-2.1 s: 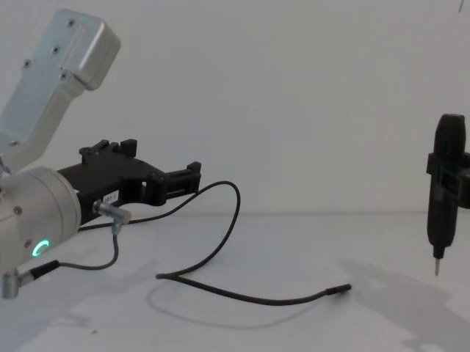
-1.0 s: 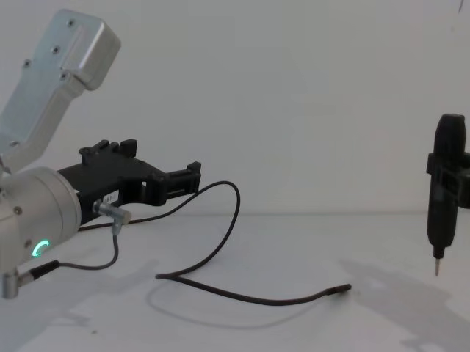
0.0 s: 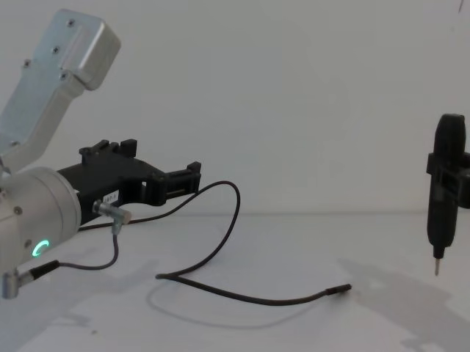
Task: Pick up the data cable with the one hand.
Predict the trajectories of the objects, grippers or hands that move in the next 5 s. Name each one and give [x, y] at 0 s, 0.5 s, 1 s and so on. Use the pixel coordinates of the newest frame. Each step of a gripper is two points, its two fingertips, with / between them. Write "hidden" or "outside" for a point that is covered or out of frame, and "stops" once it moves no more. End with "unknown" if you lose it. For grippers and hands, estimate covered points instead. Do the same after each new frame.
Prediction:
black data cable: [216, 251] [216, 251] [216, 251] [216, 251] [216, 251] [216, 251] [216, 251] [216, 251] [215, 250] [210, 248] [204, 245]
left gripper: [132, 145]/[197, 168] [134, 145]/[198, 168] [158, 153]/[218, 182] [184, 170]/[237, 209] [201, 203]/[243, 257] [211, 231]/[244, 296] [218, 245]/[250, 311] [230, 258]/[262, 320] [240, 271]/[261, 312] [245, 281]/[253, 299] [246, 282]/[251, 294]

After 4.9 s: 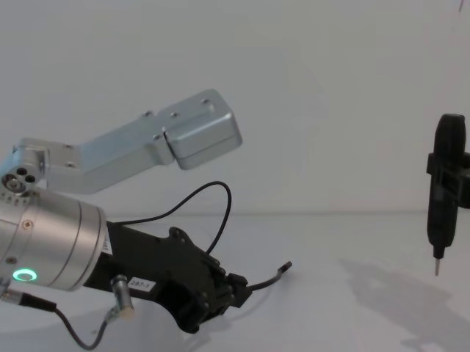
black data cable: [203, 245] [209, 245] [223, 251] [232, 254] stops
black voltage tester pen: [445, 187] [446, 181] [452, 148] [457, 104] [441, 92] [418, 88] [400, 93] [391, 110] [390, 120] [393, 126] [395, 128]
left gripper: [245, 282]/[250, 294] [252, 278]/[256, 291] [262, 270]/[264, 285] [248, 267]/[248, 283] [241, 266]/[241, 283] [238, 265]/[238, 283] stops
right gripper: [430, 164]/[442, 161] [432, 158]/[444, 155] [441, 118]/[453, 116] [453, 60]/[465, 59] [436, 52]/[448, 51] [412, 52]/[424, 51] [395, 56]/[407, 55] [386, 75]/[397, 74] [383, 86]/[395, 86] [386, 92]/[397, 91] [388, 93]/[399, 92]

